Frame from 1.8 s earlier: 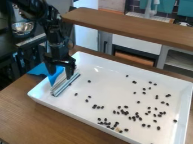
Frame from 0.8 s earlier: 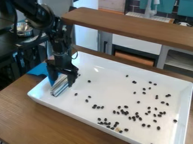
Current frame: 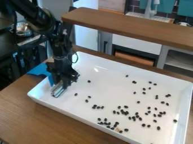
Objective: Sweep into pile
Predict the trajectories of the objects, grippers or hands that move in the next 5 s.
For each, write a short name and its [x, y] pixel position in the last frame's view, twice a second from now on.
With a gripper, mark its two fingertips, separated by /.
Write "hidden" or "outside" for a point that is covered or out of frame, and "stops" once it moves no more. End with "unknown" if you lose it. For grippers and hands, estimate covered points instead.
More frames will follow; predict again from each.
silver aluminum bar: [65, 84] [71, 92] [80, 99] [89, 104] [103, 112] [116, 121] [132, 133] [133, 135] [113, 122] [84, 99] [75, 88]
white tray: [115, 98] [115, 98] [115, 98] [115, 98] [114, 100] [113, 101] [111, 103] [111, 104] stops
black beans: [130, 109] [130, 109] [131, 109] [131, 110] [133, 113] [136, 118] [143, 124] [146, 125] stops
black robot gripper: [57, 84]/[65, 89] [62, 94]/[70, 99] [70, 100]/[79, 105] [79, 104]/[88, 110] [93, 113]/[103, 119] [106, 122]/[117, 129] [120, 135]/[132, 140] [120, 139]/[132, 143] [100, 125]/[111, 132] [73, 100]/[83, 105] [66, 90]/[75, 93]

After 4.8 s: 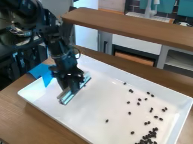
silver aluminum bar: [74, 88] [75, 88] [76, 86] [89, 89] [105, 94] [117, 100] [130, 107] [144, 113] [150, 116] [131, 104] [112, 87]
black beans: [146, 124] [146, 124] [147, 124] [148, 123] [148, 123] [149, 123] [149, 124] [150, 125] stops
black robot gripper: [65, 90]/[74, 94] [67, 89]/[75, 92] [69, 87]/[78, 90] [82, 90]/[91, 93] [98, 95]/[108, 98] [110, 100]/[120, 104] [123, 107]/[133, 111] [136, 113]/[147, 118] [141, 115]/[152, 121] [123, 104]/[133, 109] [104, 87]/[113, 91]

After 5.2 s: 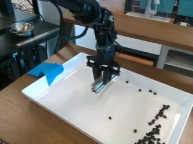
silver aluminum bar: [104, 81] [111, 87] [122, 95] [135, 98] [138, 100] [138, 101] [134, 99] [130, 96] [126, 95] [123, 94] [108, 76]
white tray: [112, 103] [112, 103] [112, 103] [112, 103] [112, 103] [112, 103] [110, 101] [108, 100] [107, 99] [106, 99] [106, 101]
black beans: [151, 125] [151, 125] [151, 125] [151, 125] [151, 125] [151, 125] [148, 124] [146, 124] [144, 123] [142, 124] [143, 126]
black robot gripper: [97, 81]/[105, 84] [103, 88]/[111, 92] [114, 95]/[122, 99] [128, 99]/[137, 104] [131, 101]/[141, 106] [130, 101]/[140, 106] [127, 99]/[136, 104] [123, 96]/[133, 101] [120, 95]/[130, 99] [117, 94]/[126, 98] [99, 77]/[108, 79]

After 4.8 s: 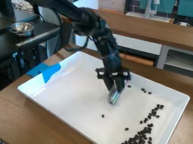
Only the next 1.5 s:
silver aluminum bar: [119, 90] [93, 66] [76, 90] [72, 90]
black robot gripper: [110, 90]/[120, 92] [84, 68]/[93, 71] [68, 90]/[76, 94] [61, 88]/[70, 93]

